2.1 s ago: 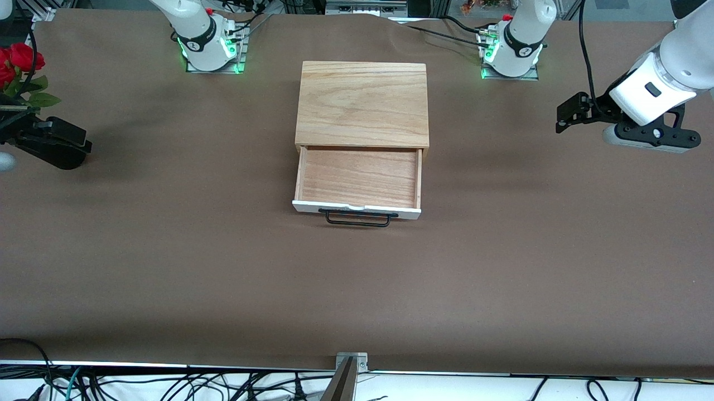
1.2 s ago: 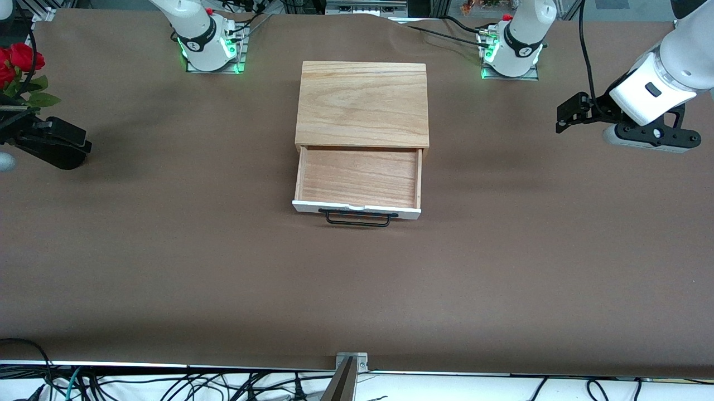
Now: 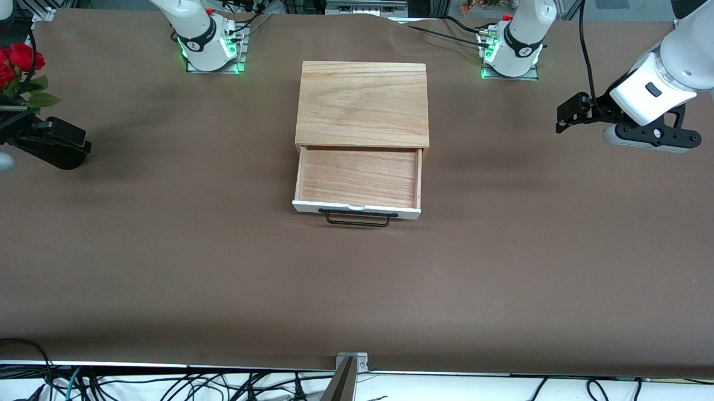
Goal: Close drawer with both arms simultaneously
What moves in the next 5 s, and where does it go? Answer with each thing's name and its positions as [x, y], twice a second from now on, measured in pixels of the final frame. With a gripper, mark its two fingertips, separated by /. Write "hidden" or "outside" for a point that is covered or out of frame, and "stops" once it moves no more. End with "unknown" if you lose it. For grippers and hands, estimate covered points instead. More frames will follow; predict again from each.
robot's left gripper: [558, 129]/[601, 135] [558, 129]/[601, 135] [558, 129]/[601, 135] [558, 129]/[601, 135] [556, 131]/[599, 137] [536, 143]/[576, 150] [517, 160]/[555, 167] [470, 160]/[501, 169] [422, 203]/[448, 207] [386, 221]/[411, 220] [379, 222]/[406, 222]
robot's right gripper: [43, 149]/[87, 149] [43, 149]/[87, 149] [42, 149]/[87, 149] [42, 149]/[87, 149] [44, 154]/[88, 155] [71, 186]/[113, 185] [152, 225]/[187, 221] [222, 243]/[255, 236] [266, 245]/[298, 236] [281, 240]/[311, 231] [293, 230]/[323, 219]

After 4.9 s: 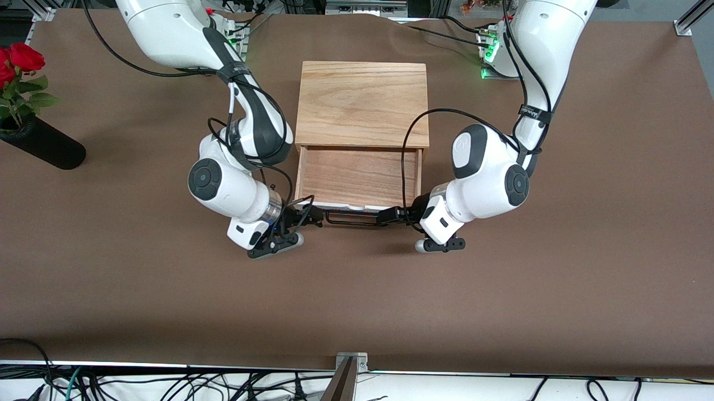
wooden drawer with white front and black handle: [358, 184] [358, 184] [358, 184] [359, 178] [359, 168] [360, 156] [361, 143] [361, 135] stops
robot's left gripper: [377, 221]/[404, 221] [382, 224]/[409, 224] [382, 219]/[409, 220] [382, 212]/[409, 215] [380, 198]/[408, 201] [381, 183]/[409, 187] [381, 169]/[410, 173] [382, 157]/[410, 163] [385, 145]/[413, 150] [391, 146]/[420, 150] [424, 182]/[454, 182]
robot's right gripper: [290, 235]/[319, 224] [297, 224]/[326, 213] [297, 223]/[326, 212] [298, 219]/[327, 207] [304, 207]/[332, 195] [310, 201]/[337, 188] [313, 189]/[340, 175] [313, 179]/[339, 165] [312, 167]/[338, 153] [311, 165]/[337, 152] [305, 181]/[333, 167]

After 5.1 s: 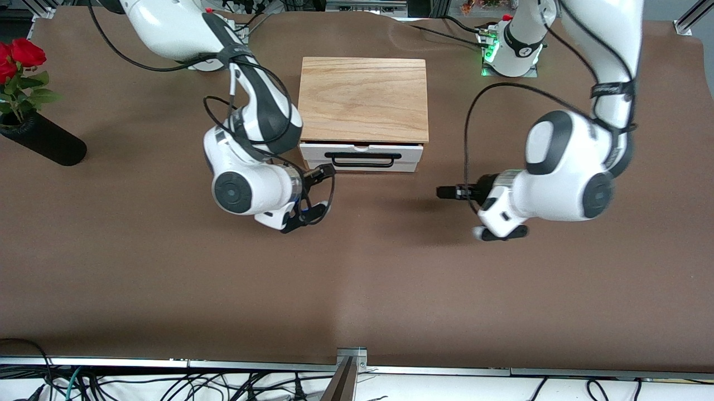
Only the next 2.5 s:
robot's left gripper: [436, 190]/[466, 189] [501, 180]/[537, 180] [576, 129]/[616, 127] [597, 115]/[640, 111] [597, 115]/[641, 111] [617, 118]/[660, 111]
robot's right gripper: [302, 188]/[330, 173] [266, 216]/[297, 199] [194, 238]/[231, 221] [76, 223]/[125, 211] [35, 180]/[87, 171] [37, 162]/[85, 156]

